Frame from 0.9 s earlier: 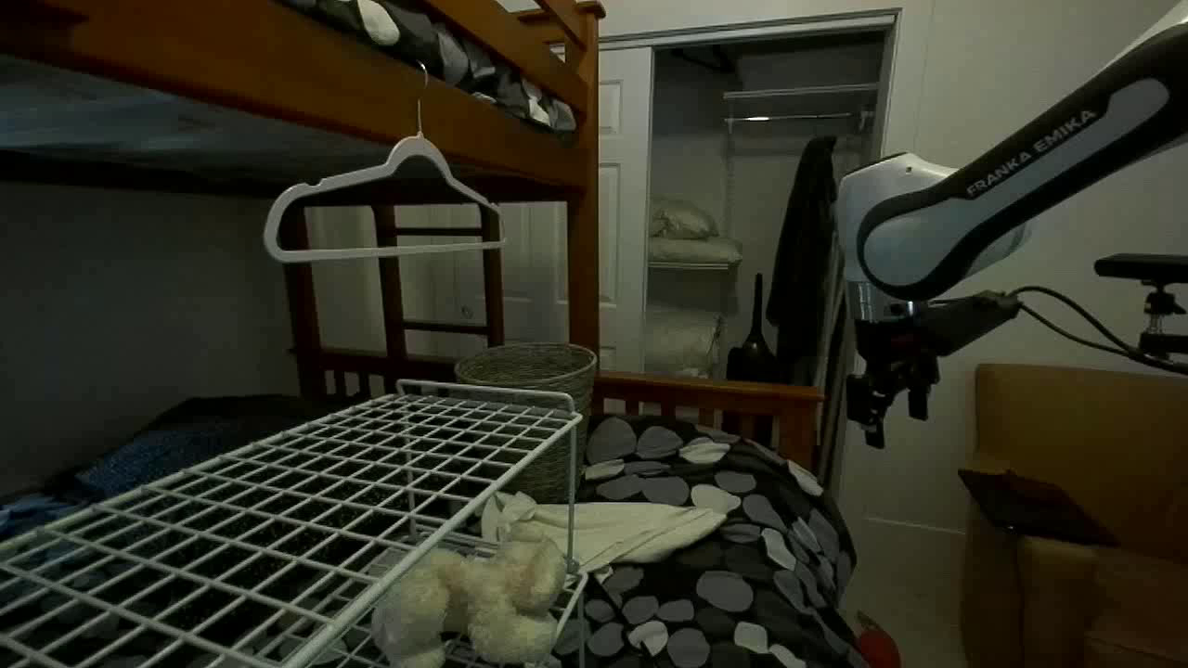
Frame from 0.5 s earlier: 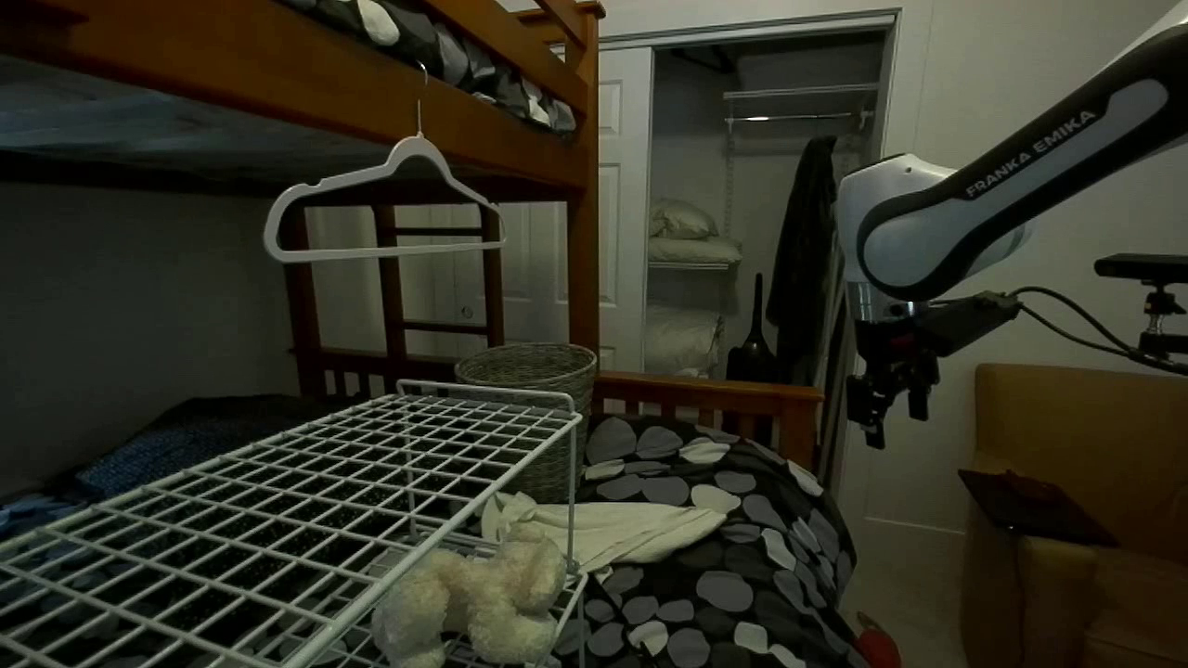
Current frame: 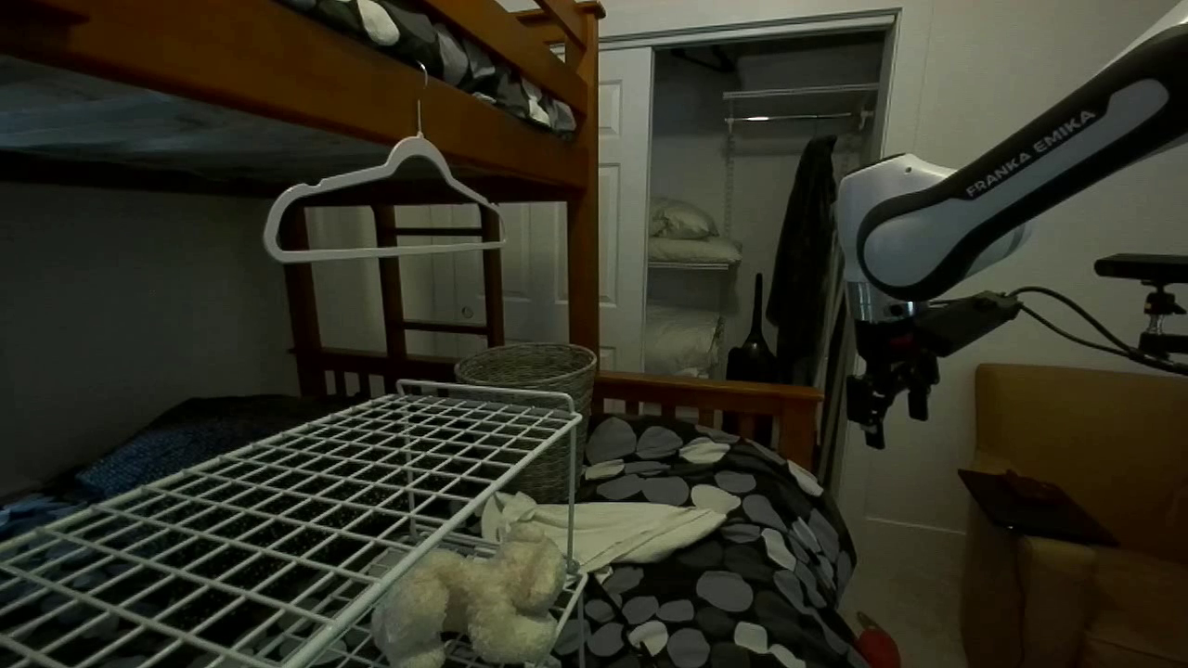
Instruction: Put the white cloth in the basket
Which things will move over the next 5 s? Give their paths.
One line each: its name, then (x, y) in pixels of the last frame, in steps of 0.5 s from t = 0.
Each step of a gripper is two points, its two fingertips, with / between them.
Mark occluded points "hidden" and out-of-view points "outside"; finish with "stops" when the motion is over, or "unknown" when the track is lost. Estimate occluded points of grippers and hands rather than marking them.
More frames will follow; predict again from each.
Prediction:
gripper: (917, 419)/(878, 446) (847, 434)/(820, 466) (757, 456)/(750, 493) (732, 484)/(734, 523) (727, 481)/(728, 520) (683, 476)/(680, 513) (642, 498)/(635, 533) (621, 511)/(611, 543) (608, 527)/(596, 558) (600, 548)/(594, 559) (597, 522)/(596, 523)

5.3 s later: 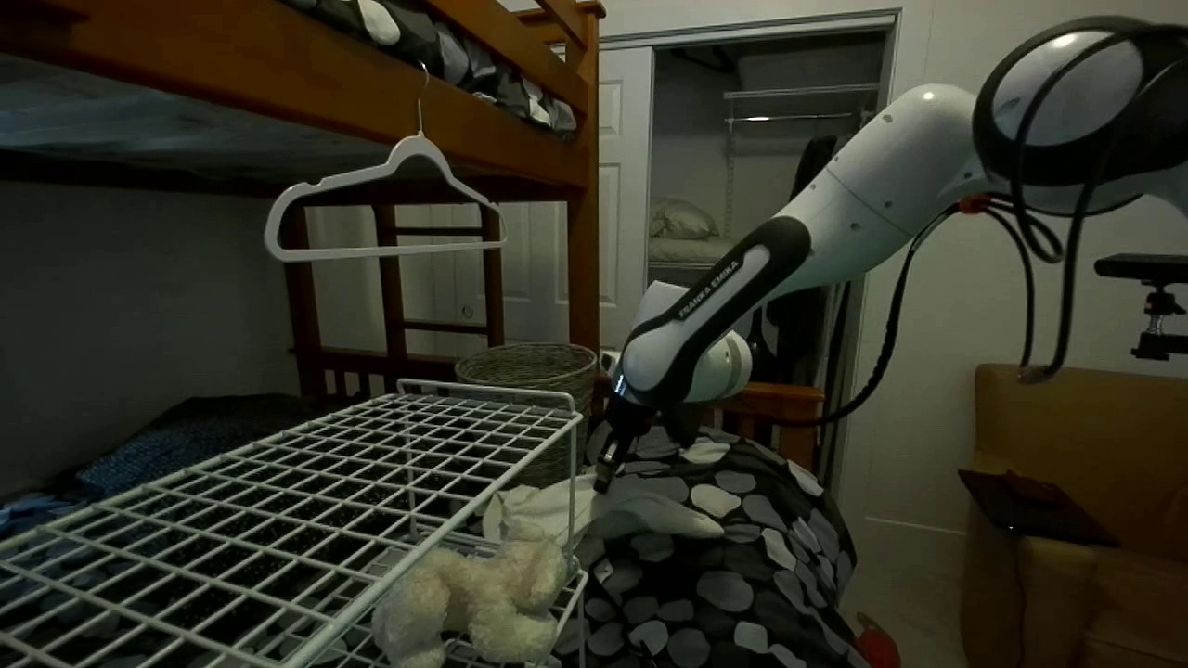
white cloth: (592, 516) (604, 474) (616, 432) (627, 388) (622, 310) (614, 218) (549, 254) (548, 286) (546, 319) (544, 349) hidden
gripper: (602, 490)/(601, 492) (629, 389)/(627, 390) (648, 279)/(647, 280) (648, 259)/(646, 260) (647, 160)/(645, 161) (616, 74)/(614, 75) (580, 107)/(578, 108) (578, 172)/(576, 172) (578, 234)/(576, 235) (539, 268)/(531, 272) (554, 285)/(533, 304)

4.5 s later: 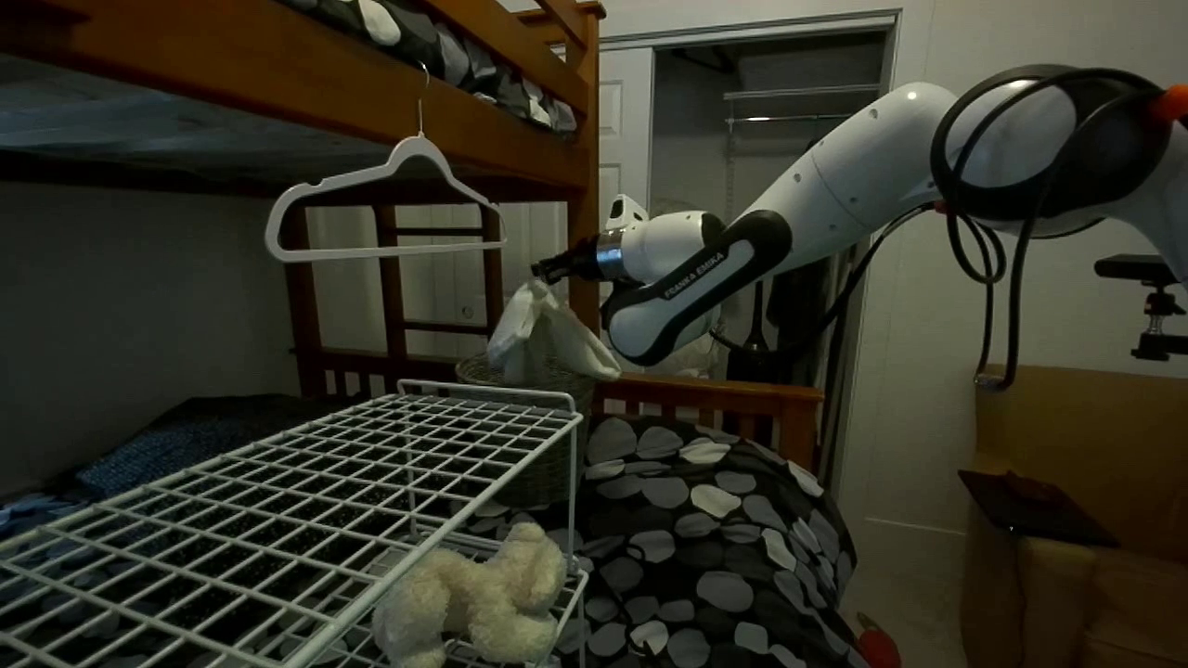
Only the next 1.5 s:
gripper: (540, 267)/(534, 271) (553, 284)/(532, 303) (573, 310)/(549, 333) (612, 307)/(586, 321)

